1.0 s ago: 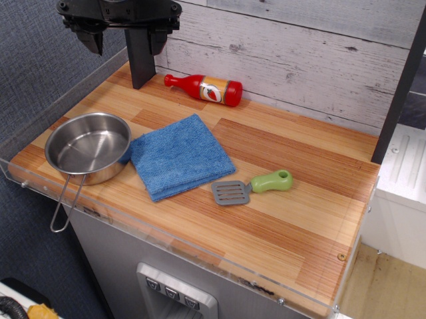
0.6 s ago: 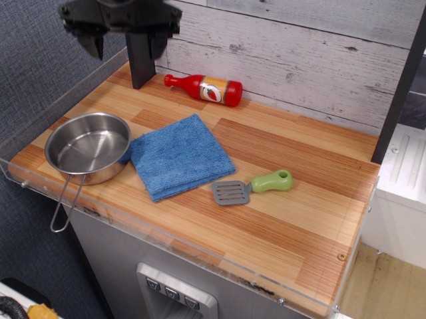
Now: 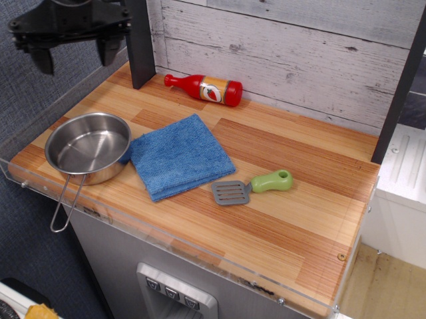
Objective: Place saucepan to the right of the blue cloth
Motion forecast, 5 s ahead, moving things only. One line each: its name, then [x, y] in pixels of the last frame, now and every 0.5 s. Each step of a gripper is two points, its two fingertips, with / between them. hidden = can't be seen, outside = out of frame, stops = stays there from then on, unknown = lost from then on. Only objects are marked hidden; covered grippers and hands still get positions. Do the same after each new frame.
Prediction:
silver saucepan: [89, 149] [89, 149] [89, 149] [83, 151] [79, 153] [72, 151] [71, 150] [50, 139] [58, 109] [131, 80] [201, 89]
black robot gripper: [49, 74]/[107, 66] [55, 110]/[109, 100] [72, 142]/[123, 131] [81, 160]/[130, 149] [83, 172]/[130, 163] [97, 161]/[122, 157] [105, 150]/[118, 148] [87, 131]/[98, 130] [95, 103]/[106, 101] [166, 71]/[178, 70] [236, 85]/[248, 84]

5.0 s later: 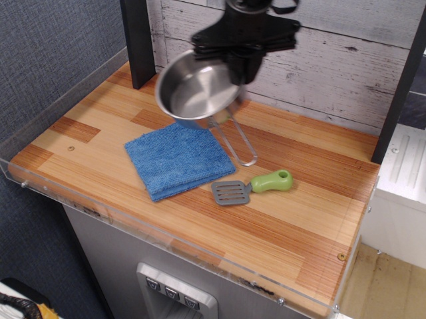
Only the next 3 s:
silver saucepan: [201, 89] [234, 105] [243, 124] [240, 128] stops
blue cloth: [180, 158] [180, 158] [180, 158] [173, 159] [169, 160] stops
black robot gripper: [236, 85]/[248, 84] [270, 105]/[281, 103] [277, 126]/[288, 126] [269, 134]/[286, 133] [257, 139]/[292, 138] [250, 134]/[296, 133] [228, 77]/[281, 75]

